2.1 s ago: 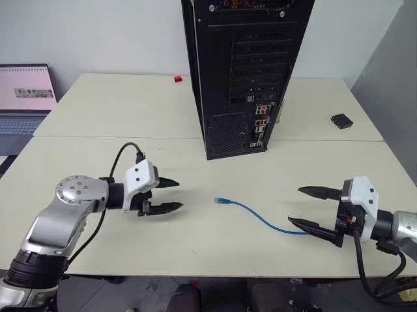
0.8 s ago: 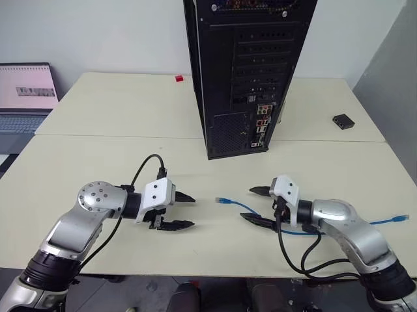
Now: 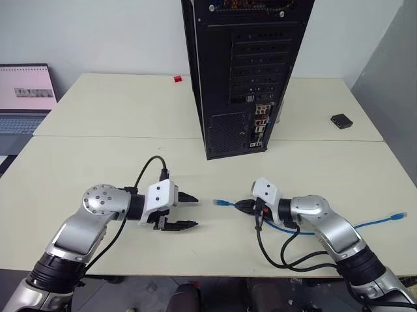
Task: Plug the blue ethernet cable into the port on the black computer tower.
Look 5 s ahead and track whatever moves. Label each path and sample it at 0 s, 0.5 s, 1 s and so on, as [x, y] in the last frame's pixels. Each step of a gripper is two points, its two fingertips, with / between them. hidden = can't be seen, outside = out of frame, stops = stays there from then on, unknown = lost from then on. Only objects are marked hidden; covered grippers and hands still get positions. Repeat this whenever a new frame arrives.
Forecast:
blue ethernet cable: [309, 231] [307, 230] [305, 229] [304, 229] [305, 230] [307, 229] [306, 226] [304, 228] [305, 227] [307, 221] [304, 210]
left gripper: [199, 201]/[198, 224] [204, 199]/[204, 216] [211, 199]/[210, 207] [214, 198]/[213, 204] [220, 193]/[218, 200] [228, 181]/[225, 190] [227, 178]/[224, 187] [227, 178]/[224, 189] [223, 175]/[225, 194] [212, 164]/[223, 185] [206, 152]/[224, 166]
right gripper: [235, 204]/[235, 207] [233, 202]/[233, 204] [231, 200]/[230, 202] [231, 198]/[230, 204] [235, 192]/[232, 206] [235, 182]/[228, 197] [233, 183]/[228, 192] [232, 185]/[228, 190] [238, 178]/[234, 182] [253, 159]/[250, 161] [265, 139]/[261, 140]

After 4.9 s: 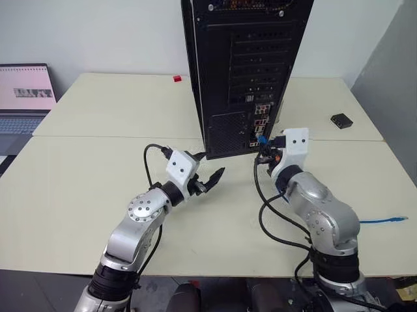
left gripper: [207, 153]/[225, 168] [203, 148]/[222, 160] [208, 145]/[228, 159] [210, 146]/[230, 159] [207, 148]/[225, 162] stops
right gripper: [266, 142]/[261, 144] [263, 126]/[258, 127] [264, 131]/[259, 132] [267, 133]/[263, 135] [263, 131]/[258, 133] [262, 128]/[257, 130] [261, 127]/[257, 128] [260, 128]/[256, 129] [260, 128]/[255, 129] [261, 128]/[256, 129] [263, 125]/[259, 127]

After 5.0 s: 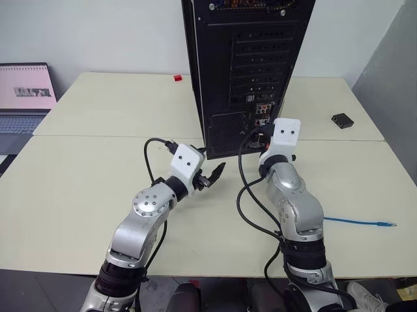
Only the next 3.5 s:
right gripper: [263, 125]/[259, 127] [263, 126]/[258, 127] [262, 127]/[257, 128] [259, 125]/[254, 127] [255, 124]/[250, 125] [258, 126]/[249, 130] [261, 127]/[247, 135] [267, 132]/[250, 143]

